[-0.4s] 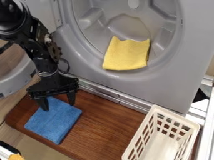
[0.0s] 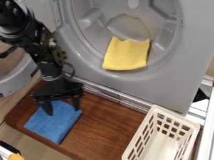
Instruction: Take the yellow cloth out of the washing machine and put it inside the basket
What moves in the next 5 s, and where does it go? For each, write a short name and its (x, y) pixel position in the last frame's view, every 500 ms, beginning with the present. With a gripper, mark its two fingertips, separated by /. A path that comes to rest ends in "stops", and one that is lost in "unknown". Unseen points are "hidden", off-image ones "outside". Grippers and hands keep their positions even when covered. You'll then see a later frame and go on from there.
yellow cloth: (127, 55) (127, 55) (127, 55) (127, 55) (127, 55) (127, 56) (125, 55) (118, 56) (123, 73) (131, 95) (153, 124)
black robot gripper: (50, 115)/(77, 110) (62, 95)/(89, 89) (74, 74)/(100, 68) (86, 67)/(111, 61) (99, 68)/(120, 63) (111, 69)/(127, 66) (113, 70)/(121, 69) (107, 69)/(112, 68) (109, 86)/(114, 85) (114, 108)/(120, 107) (135, 136)/(141, 136)

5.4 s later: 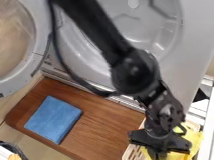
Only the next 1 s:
black robot gripper: (155, 159)/(162, 159) (147, 150)/(164, 152) (138, 140)/(167, 143)

